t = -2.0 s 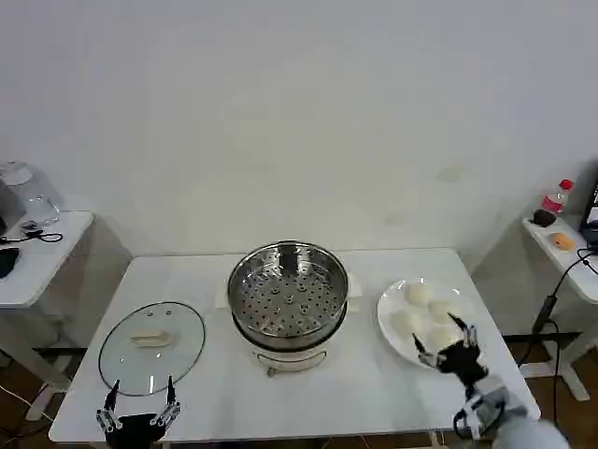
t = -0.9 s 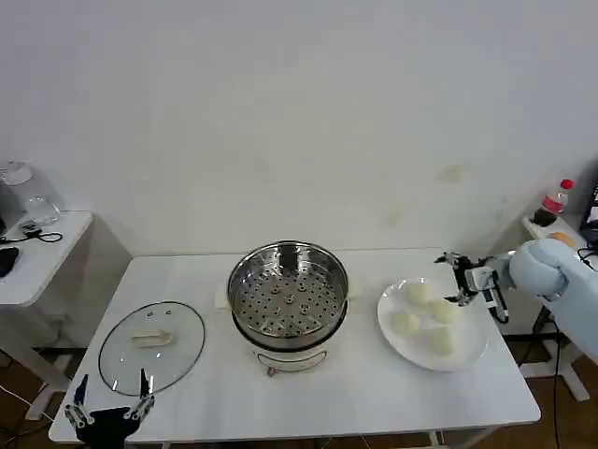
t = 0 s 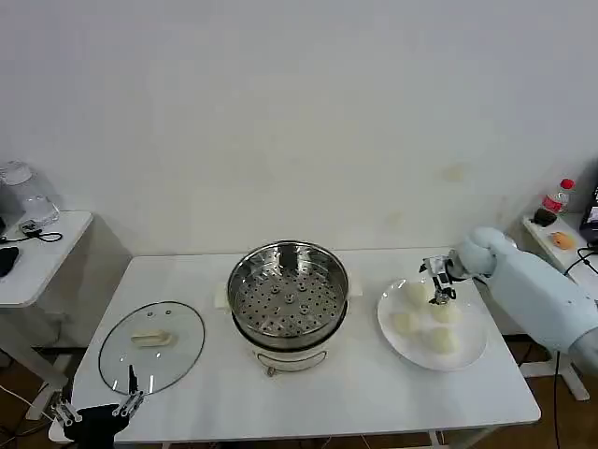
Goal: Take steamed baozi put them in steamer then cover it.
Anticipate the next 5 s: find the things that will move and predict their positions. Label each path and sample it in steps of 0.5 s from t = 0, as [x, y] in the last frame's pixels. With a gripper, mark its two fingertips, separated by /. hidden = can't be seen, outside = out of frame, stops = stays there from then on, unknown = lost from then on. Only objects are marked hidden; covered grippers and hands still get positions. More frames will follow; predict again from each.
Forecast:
white baozi: [419, 293] [419, 293] [420, 292] [419, 280] [391, 243] [332, 228] [288, 257] [278, 270] stops
robot's left gripper: [80, 367]/[131, 361] [79, 366]/[130, 360] [82, 367]/[132, 360] [86, 368]/[135, 362] [90, 365]/[139, 360] [82, 363]/[132, 356] [75, 364]/[124, 356] [74, 366]/[123, 357] [73, 364]/[123, 356] [79, 363]/[128, 355] [98, 345]/[146, 343]
robot's right gripper: [425, 304]/[417, 279] [422, 307]/[416, 284] [421, 305]/[416, 287] [418, 285]/[412, 266] [385, 238]/[376, 218] [318, 247]/[304, 228] [290, 277]/[273, 262] [287, 277]/[268, 266] [293, 279]/[267, 266] [298, 256]/[272, 238] [382, 256]/[363, 230]

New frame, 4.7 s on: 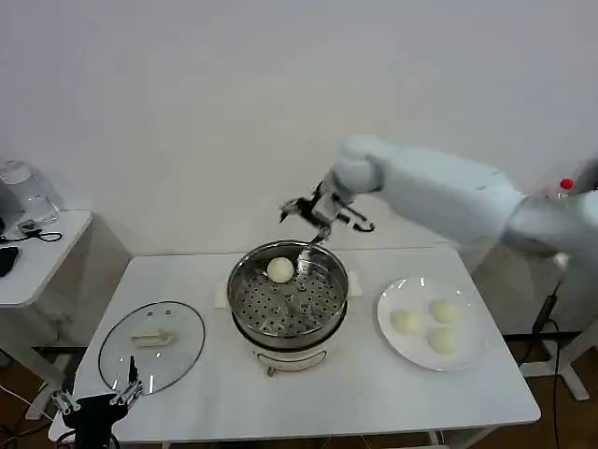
white baozi: [406, 322] [406, 322] [406, 322] [406, 322] [406, 321] [399, 303] [381, 260] [339, 239] [278, 261] [257, 290] [255, 297]
robot's left gripper: [83, 357]/[132, 350] [106, 341]/[153, 340] [108, 340]/[155, 341] [105, 342]/[152, 342] [105, 342]/[152, 343] [105, 342]/[152, 342] [106, 338]/[152, 339] [97, 328]/[145, 329] [91, 320]/[140, 319] stops
robot's right gripper: [327, 240]/[303, 219] [408, 277]/[392, 249] [422, 321]/[411, 292] [410, 335]/[399, 307] [405, 337]/[396, 312] [406, 328]/[399, 307] [394, 276]/[387, 254] [324, 249]/[319, 224] [268, 286]/[265, 261] [253, 312]/[249, 288] [250, 313]/[246, 289]

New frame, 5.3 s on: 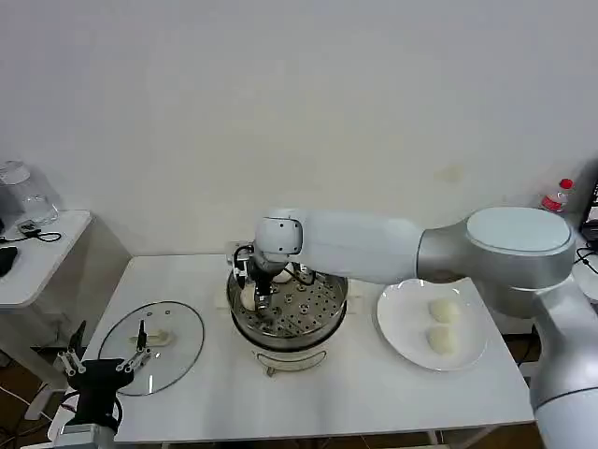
white baozi: [443, 340] [443, 340] [443, 340] [443, 340] [443, 340] [443, 340] [443, 338] [435, 310] [392, 238] [319, 256] [291, 290]
robot's left gripper: [91, 317]/[142, 316] [100, 315]/[149, 315] [116, 319]/[163, 320] [123, 327]/[170, 329] [122, 332]/[168, 333] [119, 333]/[165, 334] [118, 331]/[164, 333] [116, 330]/[163, 332] [111, 325]/[158, 326] [98, 327]/[146, 327] [91, 330]/[141, 329]
robot's right gripper: [252, 310]/[248, 281] [285, 287]/[278, 256] [389, 289]/[378, 258] [443, 332]/[432, 301] [454, 357]/[442, 327] [447, 357]/[437, 328] [441, 352]/[435, 333] [430, 318]/[425, 299] [383, 249]/[377, 228] [315, 269]/[302, 250] [294, 309]/[276, 294]

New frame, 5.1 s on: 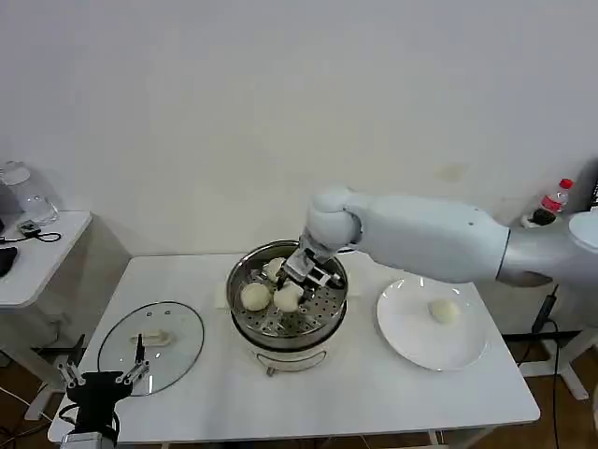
white baozi: [288, 297] [288, 310] [289, 317] stops
white baozi: [444, 311] [444, 311] [444, 311] [444, 311] [444, 311] [444, 311] [444, 311] [444, 311] [444, 309] [418, 295] [374, 273]
robot's left gripper: [90, 330]/[140, 329] [90, 330]/[140, 329] [89, 329]/[139, 328] [90, 326]/[140, 325] [98, 321]/[147, 321] [114, 317]/[161, 318] [109, 321]/[156, 322] [105, 323]/[152, 324] stops
robot's right gripper: [295, 312]/[277, 298] [296, 325]/[276, 314] [303, 332]/[273, 317] [299, 315]/[269, 297] [343, 269]/[325, 241] [433, 292]/[423, 263] [458, 322]/[451, 293] [452, 327]/[446, 300] [443, 325]/[438, 301] [444, 320]/[441, 301] [421, 267]/[417, 247]

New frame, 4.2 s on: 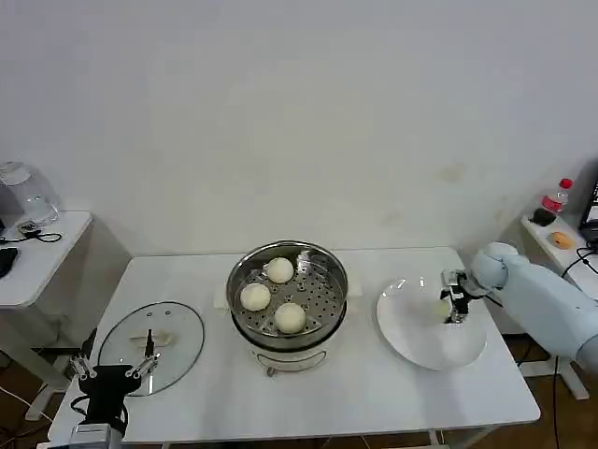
white baozi: [445, 309] [401, 286] [356, 264] [312, 241] [306, 268] [309, 282] stops
robot's left gripper: [103, 324]/[150, 325] [102, 323]/[150, 324] [101, 318]/[149, 318] [91, 317]/[141, 317] [89, 315]/[139, 316] [89, 316]/[139, 316] [89, 317]/[138, 317] [88, 316]/[138, 316] [93, 319]/[141, 318] [103, 326]/[149, 330] [107, 330]/[140, 346]
robot's right gripper: [443, 323]/[439, 305] [442, 306]/[439, 287] [391, 246]/[388, 225] [308, 257]/[306, 234] [304, 285]/[303, 264] [307, 299]/[306, 277] [308, 304]/[306, 275] [304, 288]/[304, 259] [302, 266]/[309, 234] [324, 235]/[351, 211] [442, 288]/[478, 281]

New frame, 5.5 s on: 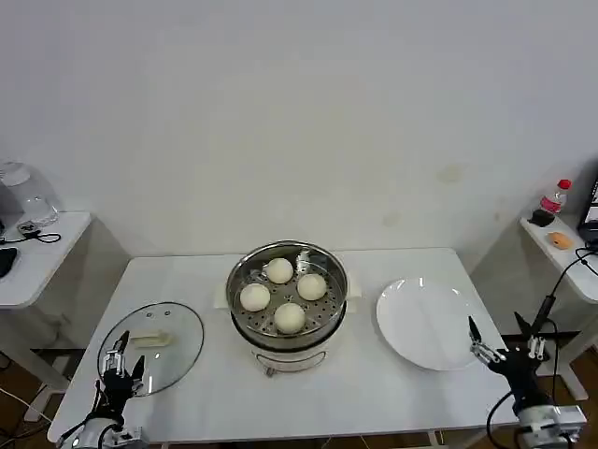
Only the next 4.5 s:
glass lid with cream handle: [151, 348] [151, 348] [151, 348] [151, 348] [148, 340] [140, 319] [131, 298] [159, 288] [212, 286] [264, 284]
robot's left gripper: [135, 334]/[149, 355] [140, 326]/[149, 348] [142, 318]/[150, 339] [147, 320]/[147, 320] [149, 320]/[149, 320] [137, 311]/[137, 311] [111, 273]/[111, 273] [162, 250]/[162, 250] [230, 242]/[230, 242] [273, 246]/[273, 246]
robot's right gripper: [474, 312]/[514, 309] [481, 321]/[522, 319] [489, 327]/[531, 326] [495, 331]/[538, 331] [493, 330]/[535, 331] [485, 326]/[526, 325] [472, 325]/[513, 322] [453, 333]/[491, 328] [442, 338]/[479, 332] [437, 341]/[473, 335]

